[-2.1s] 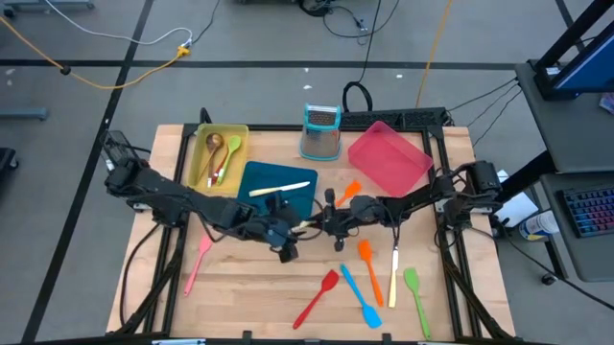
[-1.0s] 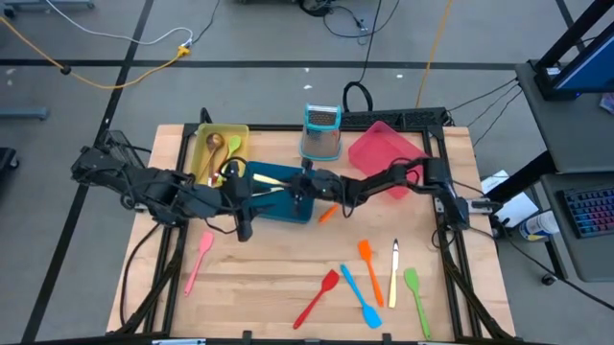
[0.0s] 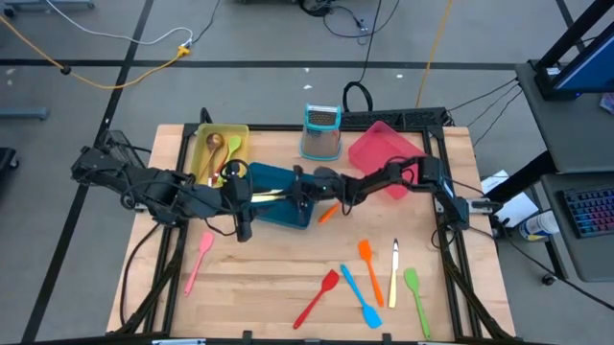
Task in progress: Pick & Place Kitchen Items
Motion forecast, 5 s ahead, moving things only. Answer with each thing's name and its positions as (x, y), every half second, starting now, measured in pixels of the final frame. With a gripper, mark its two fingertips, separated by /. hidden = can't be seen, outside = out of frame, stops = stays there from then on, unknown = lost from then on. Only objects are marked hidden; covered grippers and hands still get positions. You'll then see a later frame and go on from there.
robot's left gripper: (272, 189)/(275, 204) (272, 189)/(275, 204) (271, 190)/(274, 204) (267, 191)/(270, 205) (267, 191)/(270, 205) (267, 184)/(270, 199) (267, 169)/(271, 183) stops
robot's right gripper: (276, 197)/(275, 194) (281, 196)/(281, 190) (277, 205)/(277, 198) (319, 256)/(318, 251) (357, 285)/(359, 280) (383, 285)/(389, 282) (388, 288)/(394, 287) (394, 294)/(400, 292) (397, 290)/(403, 288) (395, 285)/(400, 283) (397, 278)/(399, 277)

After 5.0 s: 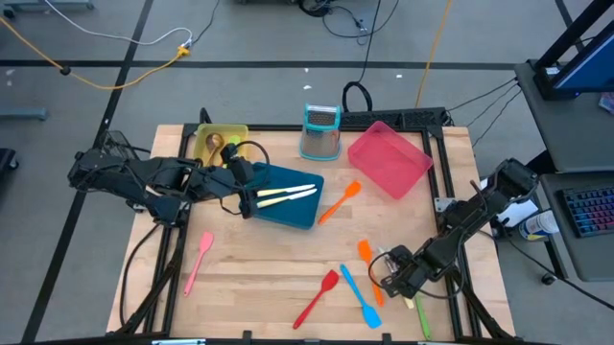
cream-handled knife: (395, 277) (392, 276) (392, 277) (392, 277) (393, 267) (384, 244) (362, 220) (354, 214) (352, 211) stops
robot's left gripper: (267, 167)/(272, 181) (266, 167)/(272, 180) (266, 168)/(272, 180) (266, 168)/(272, 180) (266, 167)/(272, 180) (267, 168)/(273, 180) (286, 189)/(290, 201) (311, 210)/(312, 224) (325, 215)/(323, 229) (324, 198)/(325, 211) (325, 196)/(326, 208)
robot's right gripper: (397, 278)/(399, 277) (393, 281)/(398, 276) (399, 285)/(405, 281) (398, 279)/(402, 277) (395, 275)/(396, 273) (382, 236)/(384, 234) (355, 211)/(357, 208) (343, 210)/(344, 206) stops

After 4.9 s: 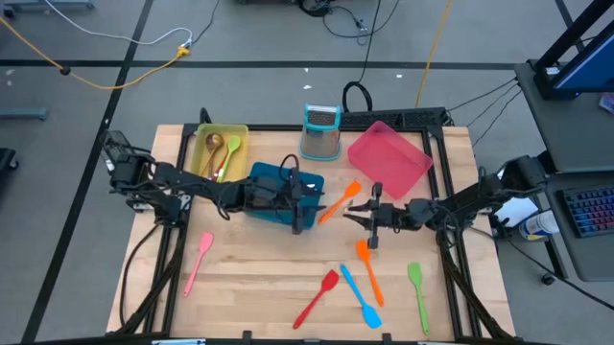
cream-handled knife: (348, 210) (344, 204) (344, 204) (344, 204) (344, 201) (343, 198) (316, 189) (288, 191) stops
robot's left gripper: (324, 194)/(326, 207) (332, 202)/(333, 214) (341, 201)/(341, 213) (343, 200)/(344, 212) (347, 202)/(348, 209) (343, 201)/(344, 206) (308, 189)/(309, 193) (274, 188)/(275, 193) (270, 189)/(270, 194) (270, 186)/(271, 195) (267, 184)/(271, 193)

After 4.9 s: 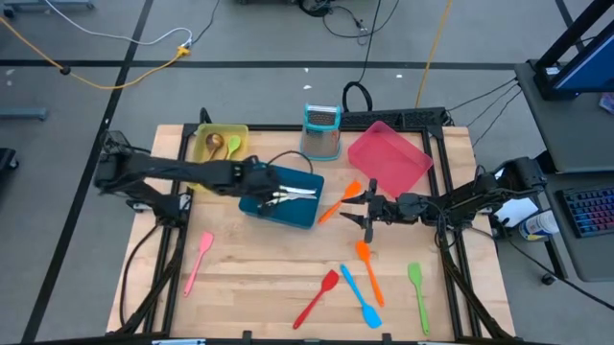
robot's left gripper: (270, 181)/(273, 191) (233, 211)/(239, 219) (196, 229)/(203, 236) (200, 236)/(208, 242) (199, 239)/(207, 244) (195, 244)/(205, 247) (201, 243)/(209, 246) (209, 240)/(209, 240) (201, 239)/(206, 242) stops

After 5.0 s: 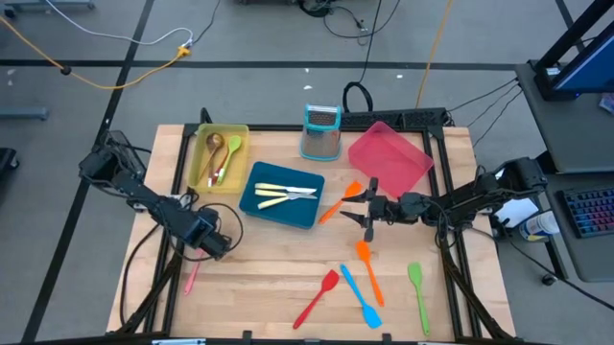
pink silicone spatula: (199, 263) (198, 263) (198, 262) (218, 250) (251, 232) (287, 222) (305, 218) (315, 213) (325, 208) (349, 194) (382, 173)
robot's left gripper: (198, 242)/(206, 245) (201, 241)/(204, 242) (202, 240)/(203, 240) (218, 229)/(218, 229) (258, 211)/(258, 211) (293, 212)/(293, 212) (312, 212)/(312, 212) (312, 211)/(312, 211) (308, 204)/(310, 211) (305, 200)/(308, 208) (305, 189)/(309, 196)
robot's right gripper: (340, 210)/(341, 199) (340, 210)/(341, 199) (340, 210)/(341, 199) (340, 210)/(341, 199) (333, 209)/(334, 199) (302, 222)/(301, 212) (303, 226)/(301, 215) (303, 222)/(302, 220) (307, 217)/(307, 216) (361, 188)/(361, 187) (389, 145)/(390, 145)

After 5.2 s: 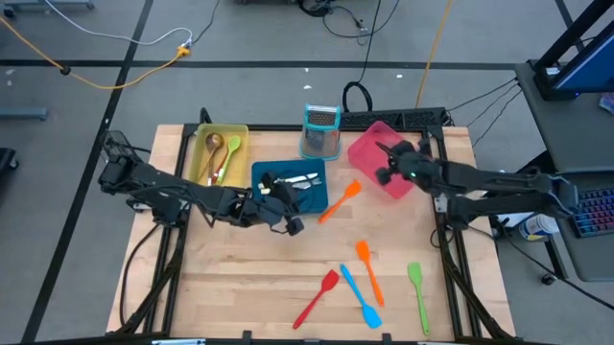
pink silicone spatula: (395, 165) (385, 171) (384, 172) (383, 173) (383, 173) (382, 171) stops
pink plastic bin: (390, 160) (392, 170) (393, 172) (393, 172) (393, 172) (393, 170) stops
robot's left gripper: (304, 189)/(308, 196) (304, 194)/(307, 202) (302, 184)/(305, 192) (298, 185)/(301, 193) (297, 222)/(298, 230) (299, 236)/(301, 243) (302, 237)/(304, 244) (303, 234)/(304, 240) (302, 238)/(303, 245) stops
robot's right gripper: (387, 147)/(388, 147) (386, 161)/(386, 160) (382, 161)/(387, 157) (355, 181)/(359, 175) (345, 216)/(348, 208) (346, 203)/(348, 195) (347, 199)/(347, 189) (351, 200)/(350, 185) (352, 200)/(348, 187) (356, 198)/(353, 188) (353, 194)/(352, 192)

